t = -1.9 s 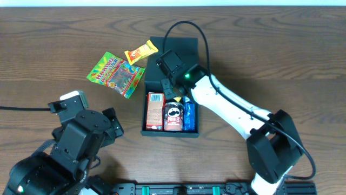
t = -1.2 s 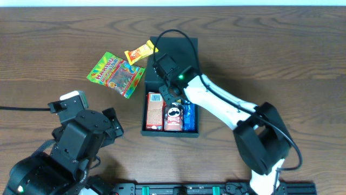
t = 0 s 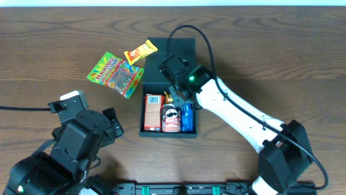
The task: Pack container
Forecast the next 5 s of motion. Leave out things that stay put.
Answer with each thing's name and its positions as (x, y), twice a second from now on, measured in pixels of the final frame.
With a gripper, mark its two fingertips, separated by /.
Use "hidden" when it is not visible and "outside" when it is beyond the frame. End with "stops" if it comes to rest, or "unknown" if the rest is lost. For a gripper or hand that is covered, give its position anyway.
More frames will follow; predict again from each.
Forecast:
dark box with hinged lid: (169, 88) (169, 88) (176, 77) (180, 69) stops
yellow and orange snack bar: (141, 52) (141, 52) (141, 52) (139, 52) (134, 54) stops
small yellow snack packet: (172, 98) (172, 98) (178, 86) (183, 77) (182, 80) stops
small Pringles can: (171, 118) (171, 118) (176, 105) (180, 95) (185, 99) (185, 99) stops
red carton with barcode: (153, 113) (153, 113) (158, 99) (163, 89) (167, 97) (167, 96) stops
blue snack packet: (187, 114) (187, 114) (192, 101) (196, 91) stops
robot's right gripper: (181, 96)/(194, 92) (192, 100)/(203, 102) (199, 97)/(199, 97) (207, 80)/(207, 80) (207, 80)/(207, 80) (207, 83)/(207, 83) (204, 85)/(210, 85) (204, 84)/(223, 84) (179, 74)/(203, 56) (159, 67)/(164, 39) (139, 52)/(138, 24)

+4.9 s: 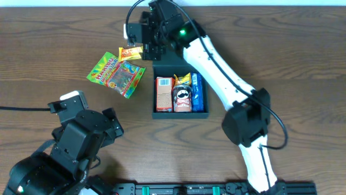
small Pringles can: (182, 99) (182, 99) (182, 99) (182, 99) (183, 99) (183, 99) (184, 100) (185, 101) (186, 103) stops
red carton with barcode: (164, 94) (164, 94) (164, 94) (164, 94) (165, 95) (165, 96) (166, 97) (167, 98) (168, 99) stops
robot's right gripper: (141, 52)/(141, 23) (136, 62)/(134, 37) (134, 63)/(132, 41) (135, 59)/(134, 38) (137, 61)/(135, 40) (137, 59)/(136, 40) (137, 57)/(136, 43) (139, 63)/(139, 50) (139, 61)/(138, 51) (137, 62)/(137, 53) (137, 60)/(137, 55)

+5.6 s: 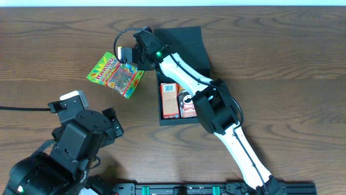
yellow and orange snack bar: (134, 54) hidden (132, 44) (143, 37) (170, 43) (196, 83) (201, 92) (205, 101) (203, 102) stops
robot's right gripper: (137, 57)/(137, 55) (138, 55)/(138, 54) (137, 43)/(137, 42) (154, 35)/(154, 35) (179, 49)/(181, 47) (199, 88)/(201, 87) (209, 103)/(211, 103) (209, 94)/(215, 94) (212, 99)/(212, 99) (203, 104)/(203, 104) (205, 101)/(205, 101)

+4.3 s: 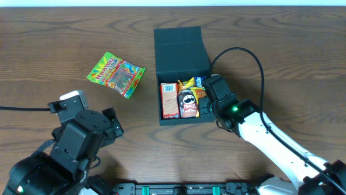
robot's left gripper: (80, 122)/(113, 110) (80, 122)/(113, 110) (80, 122)/(113, 110) (80, 122)/(113, 110) (80, 122)/(113, 110) (83, 116)/(115, 103) (83, 116)/(114, 103) (85, 117)/(115, 99) (97, 102)/(114, 78) (106, 95)/(120, 72) (111, 89)/(126, 70)
robot's right gripper: (205, 102)/(205, 102) (202, 103)/(202, 103) (211, 91)/(214, 90) (245, 87)/(274, 93) (232, 92)/(259, 92) (229, 95)/(256, 95) (249, 85)/(278, 90) (258, 87)/(286, 94) stops

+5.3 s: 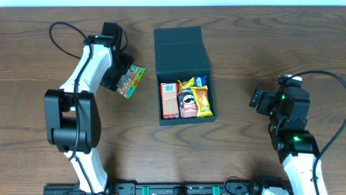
green Haribo bag: (116, 75) (116, 75) (116, 75) (118, 74) (119, 77) (131, 78) (143, 78) (156, 81) (170, 86) (177, 93) (176, 95)
robot's left gripper: (114, 87)/(126, 67) (116, 85)/(127, 67) (115, 87)/(124, 71) (117, 82)/(122, 76) (118, 84)/(121, 82) (126, 77)/(126, 77) (138, 81)/(139, 81) (157, 84)/(158, 84) (171, 87)/(171, 87) (171, 94)/(172, 94) (171, 97)/(176, 96)

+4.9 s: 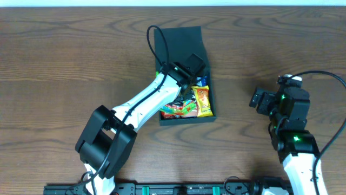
robot's left gripper: (171, 96)/(176, 95) (172, 103)/(178, 102) (174, 102)/(181, 102) (169, 83)/(170, 82) (167, 83)/(167, 83) (172, 84)/(173, 84) (174, 84)/(174, 84) (167, 83)/(168, 83) (179, 99)/(180, 99) (174, 102)/(174, 102) (171, 105)/(171, 105)

